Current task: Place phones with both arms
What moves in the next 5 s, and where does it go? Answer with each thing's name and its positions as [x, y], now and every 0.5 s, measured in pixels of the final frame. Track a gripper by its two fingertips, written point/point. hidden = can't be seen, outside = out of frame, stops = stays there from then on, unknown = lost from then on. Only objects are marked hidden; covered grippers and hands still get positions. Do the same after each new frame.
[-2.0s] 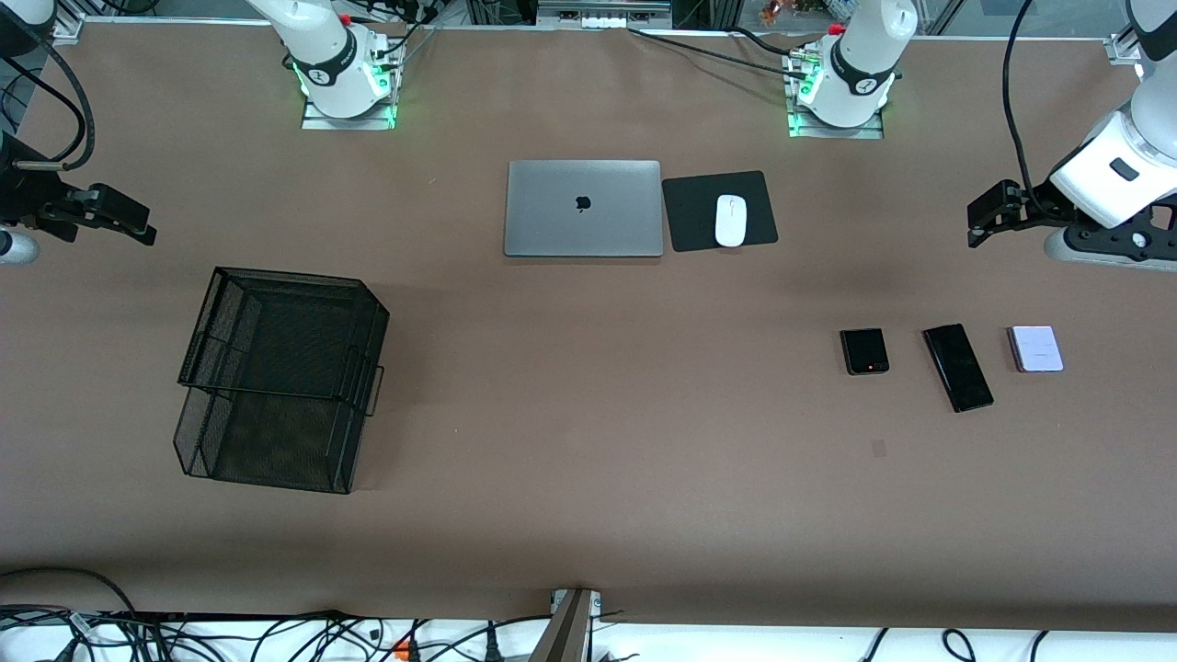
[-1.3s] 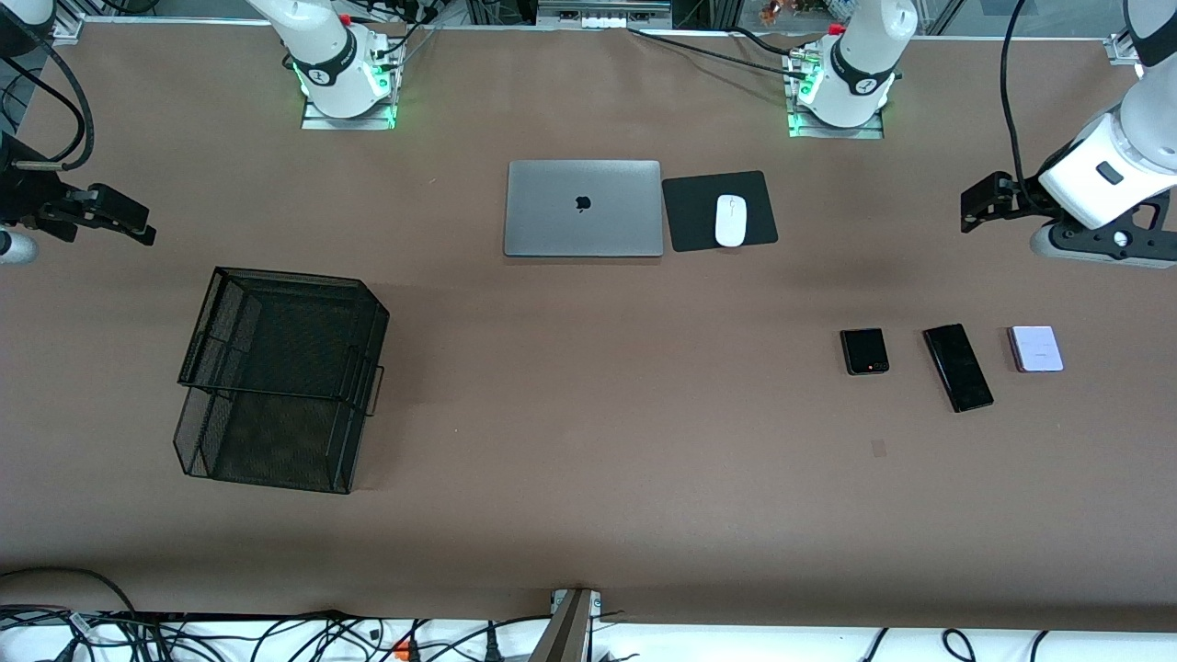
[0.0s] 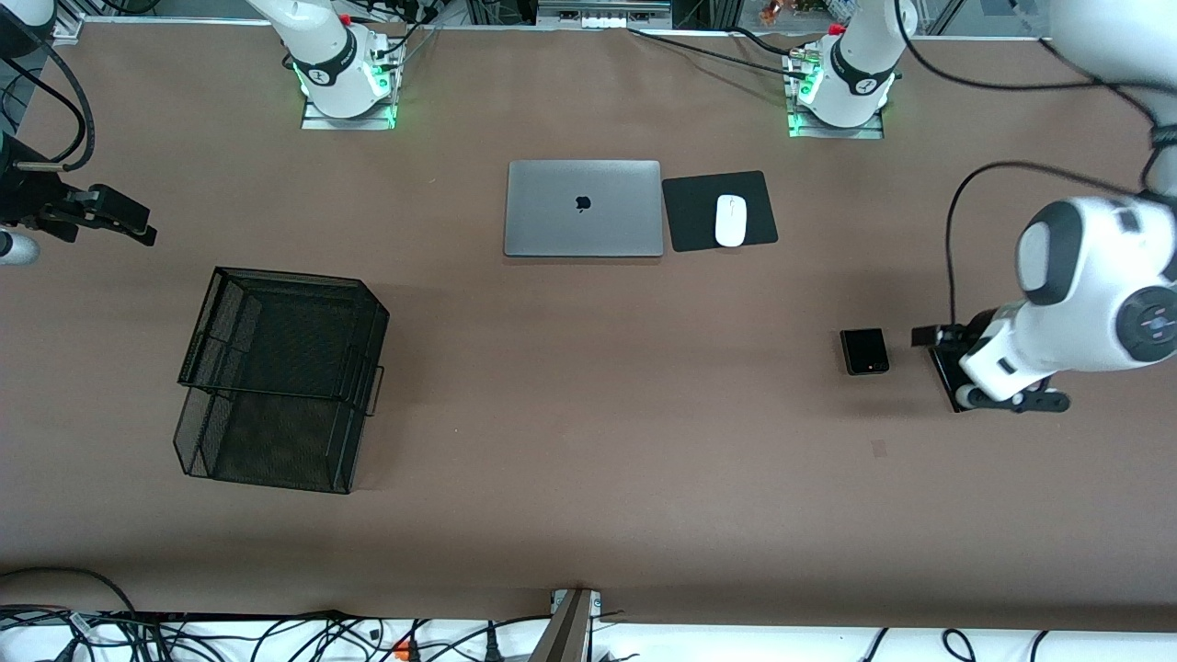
small square black phone: [864, 351] [864, 351] [864, 351] [864, 351] [864, 351] [864, 351] [861, 353] [748, 348] [590, 342] stops
robot's left gripper: [918, 338]/[976, 341] [865, 357]/[913, 357] [846, 347]/[892, 347] [836, 348]/[880, 347] [838, 349]/[883, 349] [840, 350]/[885, 349] [841, 351]/[879, 351] [710, 338]/[752, 344] [570, 333]/[609, 338] [694, 338]/[747, 334] [909, 362]/[965, 350]
robot's right gripper: [78, 236]/[149, 240] [78, 236]/[149, 240] [78, 236]/[149, 240] [78, 236]/[149, 240] [78, 236]/[149, 240] [78, 236]/[149, 240] [78, 236]/[149, 240] [78, 236]/[149, 240] [78, 236]/[149, 240] [78, 236]/[149, 240] [181, 253]/[250, 253]

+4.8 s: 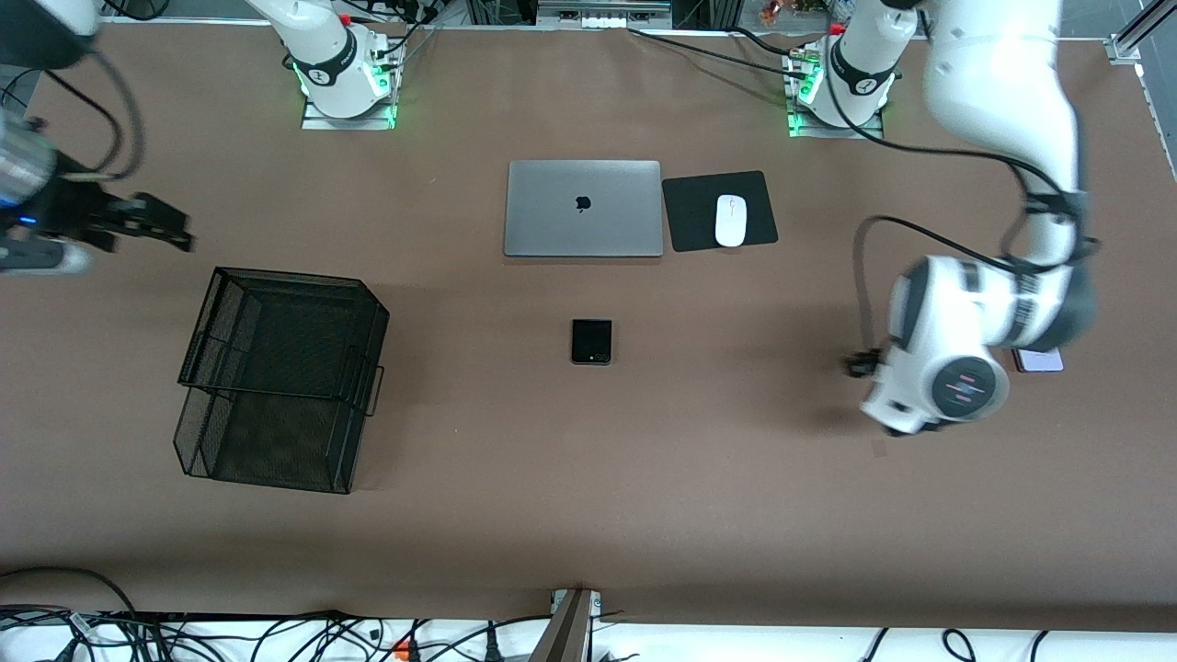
small square black phone: [590, 342] [590, 342] [590, 342] [590, 342] [578, 341] [482, 330] [385, 320] [284, 313] [239, 323] stops
long black phone: hidden [958, 366] [959, 365] [961, 365] [954, 363] [889, 352] [824, 342] [735, 339] [606, 340] [588, 334] [587, 333]
robot's left gripper: [856, 355]/[912, 341] [952, 372]/[1003, 364] [935, 366]/[982, 360] [933, 360]/[970, 355] [938, 360]/[978, 358] [886, 354]/[926, 356] [859, 342]/[896, 339] [714, 330]/[753, 334] [586, 335]/[624, 337] [597, 336]/[644, 333] [788, 333]/[842, 319]
robot's right gripper: [116, 246]/[186, 246] [389, 243]/[454, 244] [549, 269]/[604, 280] [568, 324]/[615, 334] [570, 340]/[614, 347] [559, 345]/[599, 352] [441, 315]/[490, 322] [259, 312]/[308, 315] [219, 318]/[264, 322] [195, 326]/[251, 332] [255, 320]/[318, 325]

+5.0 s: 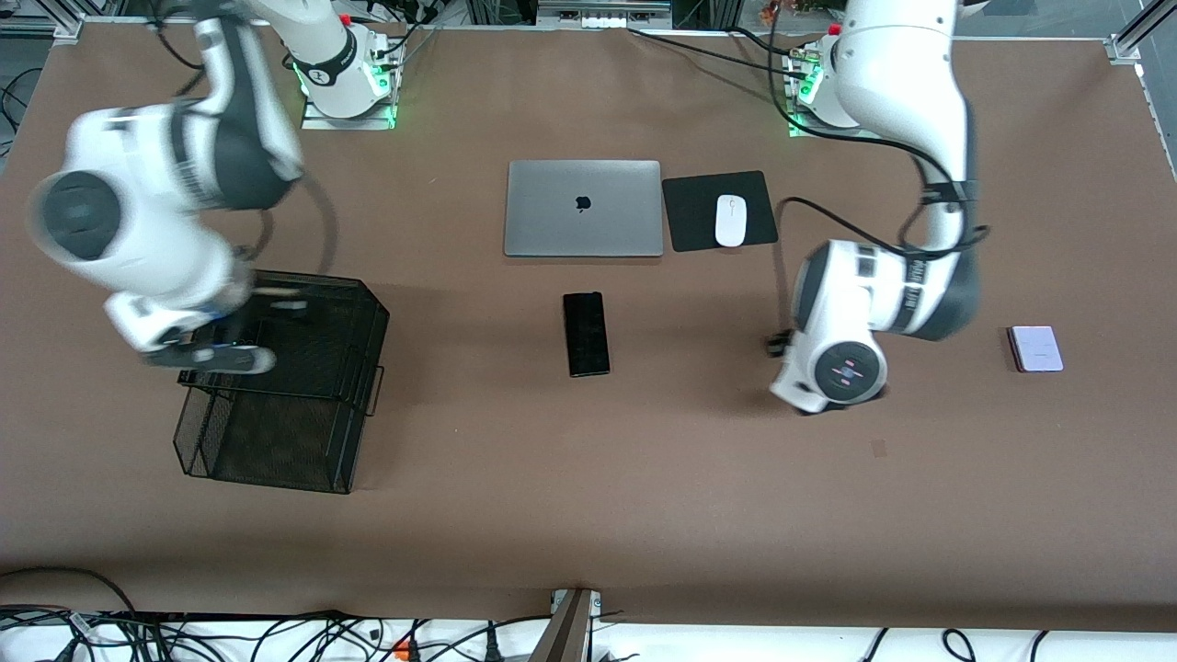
long black phone: [587, 333] [587, 333] [587, 333] [589, 334] [589, 333] [512, 331] [363, 328] [302, 328] stops
square lavender phone: [1035, 348] hidden hidden [1035, 348] [1035, 348] [1034, 348] [1034, 348] [1034, 348] [1034, 348] [1025, 352] [927, 355]
robot's left gripper: [785, 334]/[838, 319] [946, 329]/[1004, 326] [994, 345]/[1047, 343] [1019, 348]/[1068, 350] [1013, 346]/[1060, 349] [1008, 347]/[1037, 349] [1004, 348]/[1049, 349] [1012, 351]/[1059, 353] [1014, 351]/[1062, 354] [1006, 347]/[1045, 350] [929, 368]/[971, 383]
robot's right gripper: [252, 320]/[315, 325] [489, 300]/[545, 303] [559, 328]/[607, 325] [565, 335]/[611, 331] [572, 335]/[610, 332] [501, 319]/[547, 321] [317, 317]/[364, 323] [270, 321]/[315, 326] [268, 326]/[324, 333] [234, 316]/[295, 323] [217, 315]/[280, 323]

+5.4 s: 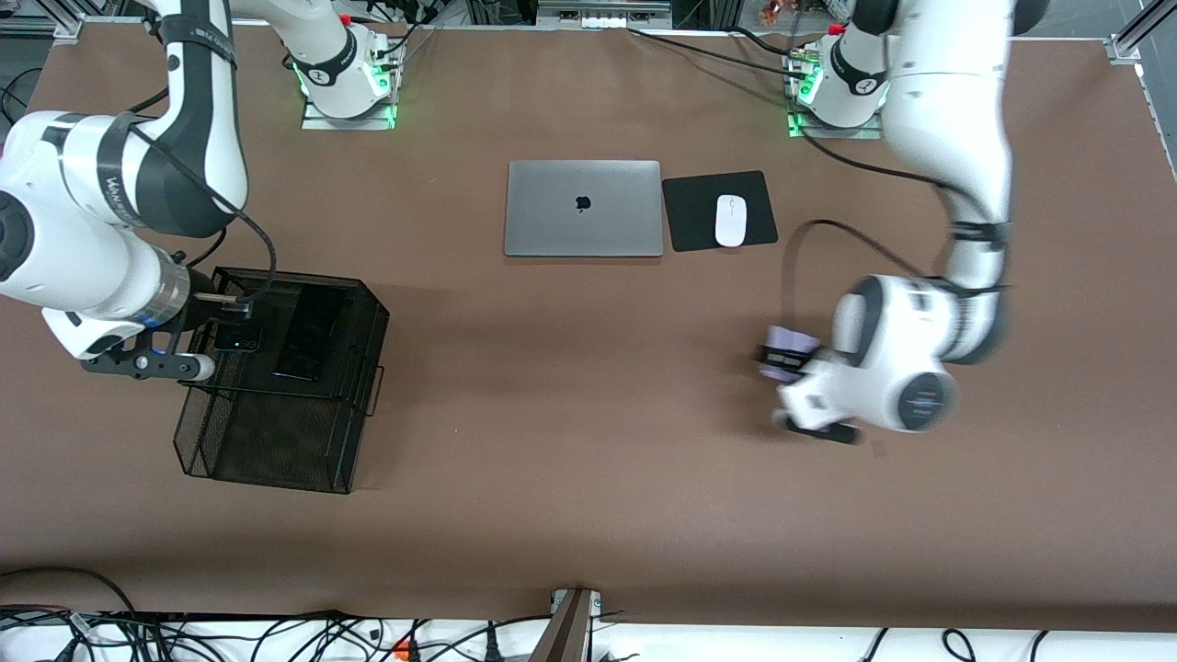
square lavender phone: [787, 353] [730, 352] [674, 352] [644, 351] [644, 351] [644, 351] [642, 354] [640, 357] [499, 389] [329, 432] [239, 462]
robot's left gripper: [762, 352]/[802, 362] [629, 344]/[673, 352] [709, 360]/[757, 362] [889, 347]/[951, 353] [1023, 307]/[1098, 316] [1024, 249]/[1101, 250] stops
robot's right gripper: [205, 316]/[268, 322] [202, 316]/[264, 322] [264, 325]/[321, 329] [438, 330]/[490, 343] [573, 316]/[623, 325] [615, 333]/[663, 334] [617, 336]/[664, 334] [616, 344]/[657, 343] [531, 348]/[581, 350] [255, 417]/[310, 416] [210, 443]/[261, 438]

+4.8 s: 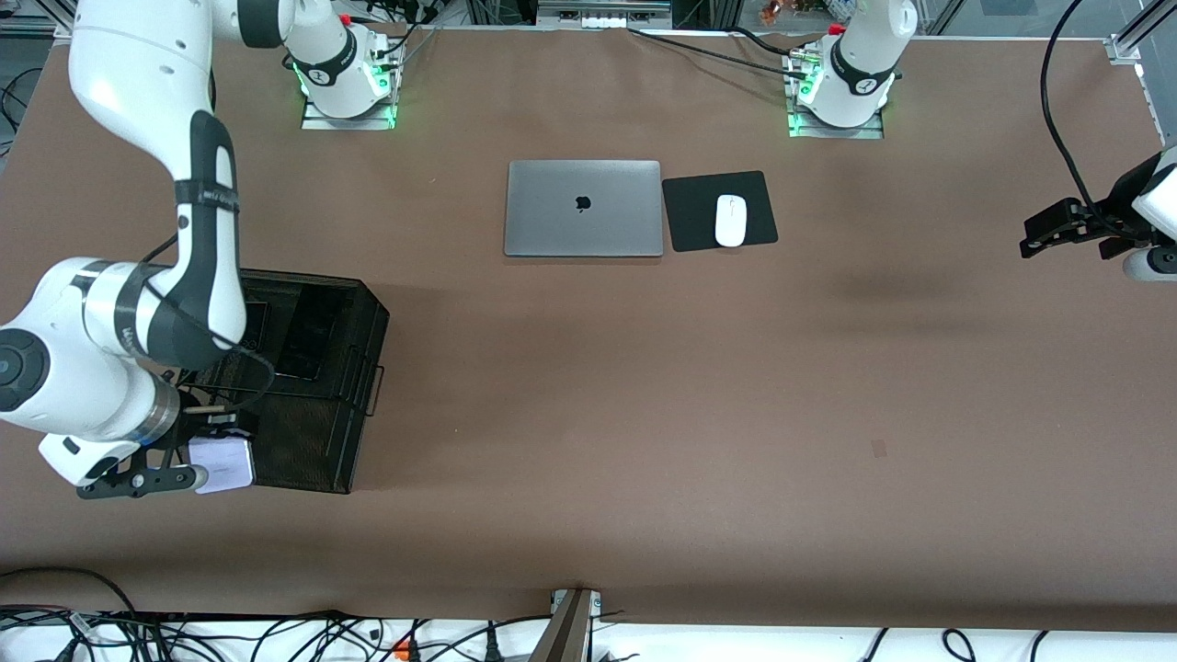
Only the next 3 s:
square lavender phone: [221, 462] [261, 462] [268, 451] stops
robot's right gripper: [192, 438]/[247, 434] [235, 440]/[283, 435] [225, 426]/[279, 423] [144, 383]/[207, 381] [97, 324]/[167, 323] [100, 270]/[170, 271] [83, 245]/[154, 247]

